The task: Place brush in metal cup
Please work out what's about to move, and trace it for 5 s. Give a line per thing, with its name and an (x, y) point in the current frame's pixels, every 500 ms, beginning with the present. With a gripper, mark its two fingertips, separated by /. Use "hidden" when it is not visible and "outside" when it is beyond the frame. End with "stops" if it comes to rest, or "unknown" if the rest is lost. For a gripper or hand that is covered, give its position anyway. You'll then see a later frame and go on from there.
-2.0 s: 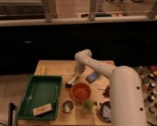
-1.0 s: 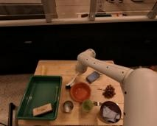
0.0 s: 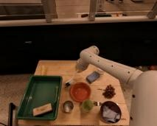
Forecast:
white dish brush with black bristles: (71, 80) (72, 81) (72, 83) (72, 84) (72, 85) (73, 86) (73, 88) (73, 90) (74, 91) (74, 93) (75, 95)
robot's right gripper: (78, 72)/(77, 72) (77, 72)/(76, 72) (76, 73)/(75, 72) (76, 74)/(75, 73) (77, 76)/(76, 75) (78, 79)/(75, 77) (78, 80)/(76, 79) (79, 81)/(77, 81) (80, 83)/(78, 83) (81, 85)/(79, 85) (81, 87)/(80, 86)

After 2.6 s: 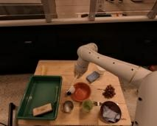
white dish brush with black bristles: (73, 87) (73, 88) (73, 90) (74, 92) (74, 93) (75, 95) (75, 97) (76, 98) (76, 100) (77, 102) (77, 103)
robot's right gripper: (78, 79)/(75, 77) (78, 80)/(76, 79) (79, 82)/(78, 81) (80, 84)/(79, 83) (81, 85)/(80, 85) (81, 87)/(80, 87) (80, 88)/(79, 88) (80, 89)/(78, 89) (79, 90)/(78, 90) (78, 91)/(77, 91) (77, 93)/(76, 93)

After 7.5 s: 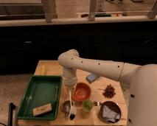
white dish brush with black bristles: (72, 107) (69, 108) (69, 108) (68, 107) (68, 104) (67, 101) stops
robot's right gripper: (71, 97)/(69, 97) (68, 98)/(67, 98) (69, 98)/(66, 98) (74, 99)/(60, 99) (76, 99)/(58, 99) stops

